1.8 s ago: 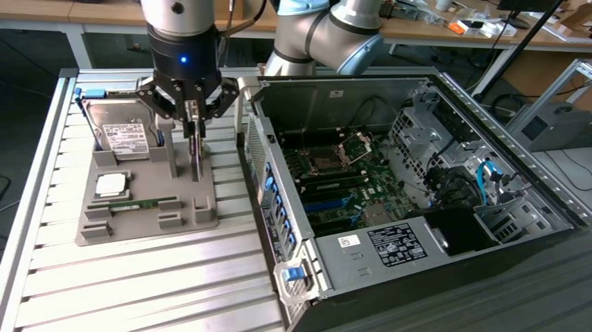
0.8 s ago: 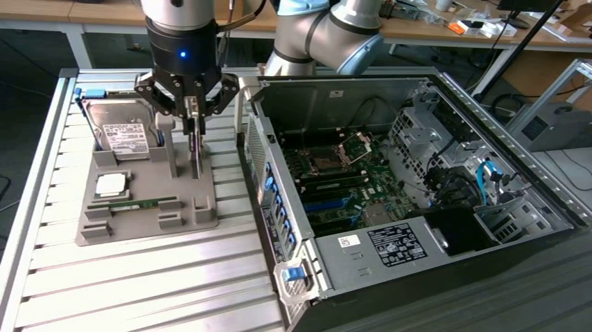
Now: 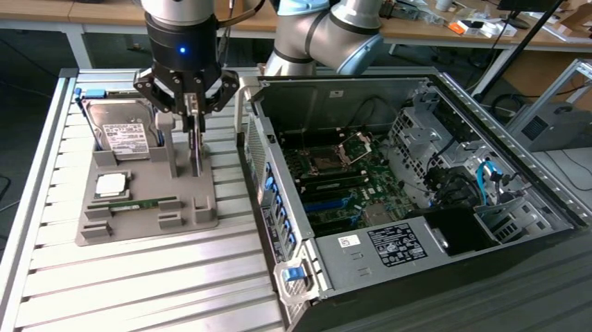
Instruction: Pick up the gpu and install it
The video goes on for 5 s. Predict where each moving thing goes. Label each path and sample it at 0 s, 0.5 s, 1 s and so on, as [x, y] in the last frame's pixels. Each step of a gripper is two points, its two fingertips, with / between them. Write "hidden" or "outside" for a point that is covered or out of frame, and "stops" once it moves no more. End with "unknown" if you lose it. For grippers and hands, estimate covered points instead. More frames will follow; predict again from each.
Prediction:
graphics card: [194, 137] [194, 136] [194, 134] [193, 132] [193, 131] [193, 129] [193, 127] [193, 125] [193, 123] stops
gripper: [200, 126]/[188, 126] [200, 124]/[188, 125] [200, 122]/[187, 123] [200, 120]/[187, 120] [199, 118]/[187, 119] [199, 117]/[187, 117] [199, 115]/[187, 115] [199, 113]/[186, 113] stops

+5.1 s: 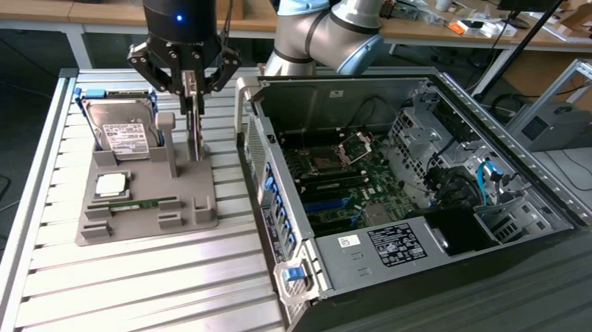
graphics card: [192, 119] [192, 118] [192, 117] [192, 116] [192, 113] [192, 111] [191, 108] [191, 106] [191, 104] stops
gripper: [199, 108]/[186, 109] [199, 107]/[186, 107] [199, 106]/[186, 106] [198, 104]/[186, 104] [198, 102]/[185, 102] [198, 100]/[185, 100] [198, 97]/[185, 97] [198, 96]/[185, 96] [198, 94]/[185, 94] stops

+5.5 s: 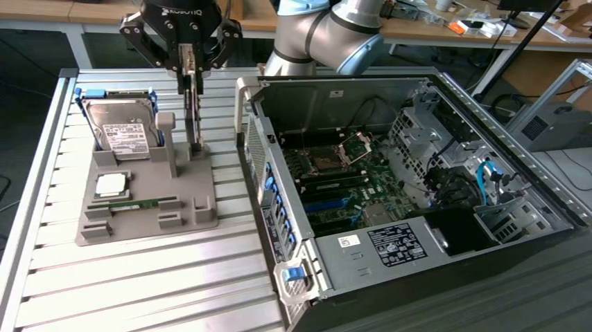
graphics card: [191, 98] [190, 96] [190, 94] [190, 92] [190, 89] [190, 87] [190, 85] [189, 83] [189, 80] stops
gripper: [198, 88]/[184, 88] [197, 86]/[184, 86] [197, 84]/[184, 83] [197, 82]/[183, 81] [197, 80]/[183, 80] [197, 78]/[183, 78] [197, 76]/[183, 75] [197, 74]/[183, 73] [197, 71]/[182, 71] stops

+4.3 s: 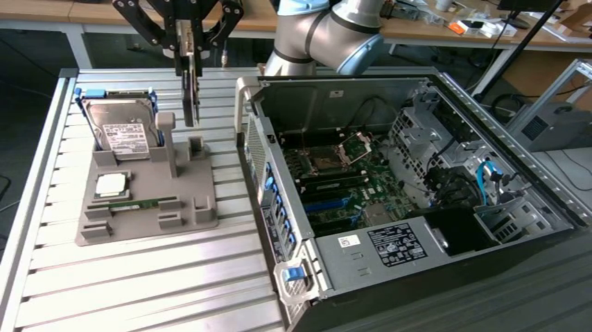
graphics card: [189, 78] [188, 76] [188, 74] [188, 72] [188, 70] [188, 67] [188, 65] [188, 63] [187, 61] stops
gripper: [196, 70]/[182, 69] [196, 68]/[182, 67] [196, 66]/[182, 65] [196, 64]/[182, 63] [196, 62]/[181, 61] [196, 59]/[181, 59] [196, 57]/[181, 57] [196, 55]/[181, 55] [196, 53]/[181, 52] stops

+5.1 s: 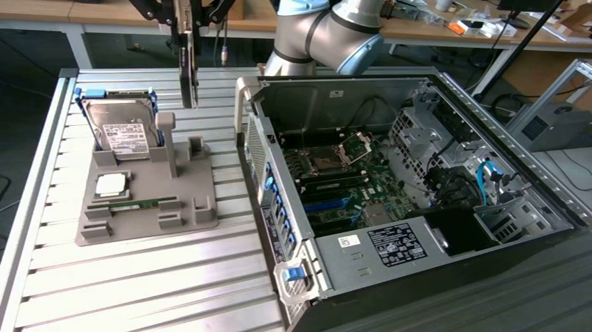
graphics card: [187, 56] [187, 55] [187, 54] [188, 55] [189, 57] [190, 58] [191, 59] [193, 60] [195, 61] [198, 64] [200, 64]
gripper: [195, 49]/[180, 48] [195, 47]/[180, 46] [195, 47]/[180, 46] [196, 48]/[181, 47] [197, 49]/[182, 48] [198, 51]/[183, 50] [200, 52]/[185, 51] [201, 53]/[186, 52] [203, 55]/[188, 54] [205, 56]/[190, 55] [209, 57]/[194, 56]

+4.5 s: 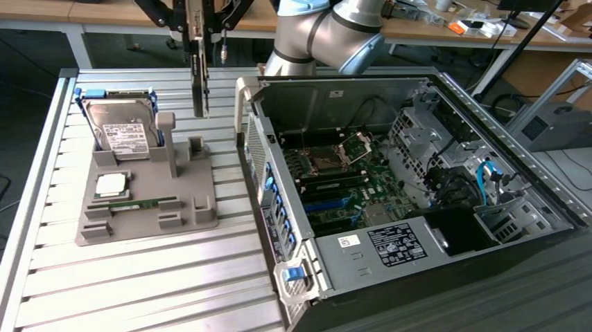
graphics card: [198, 64] [200, 64] [202, 64] [204, 64] [206, 65] [207, 65] [209, 65] [210, 65] [212, 65] stops
gripper: [205, 56]/[190, 55] [209, 57]/[194, 56] [211, 57]/[195, 57] [212, 58]/[197, 57] [213, 58]/[198, 58] [215, 58]/[199, 58] [216, 59]/[201, 58] [217, 59]/[202, 58] stops

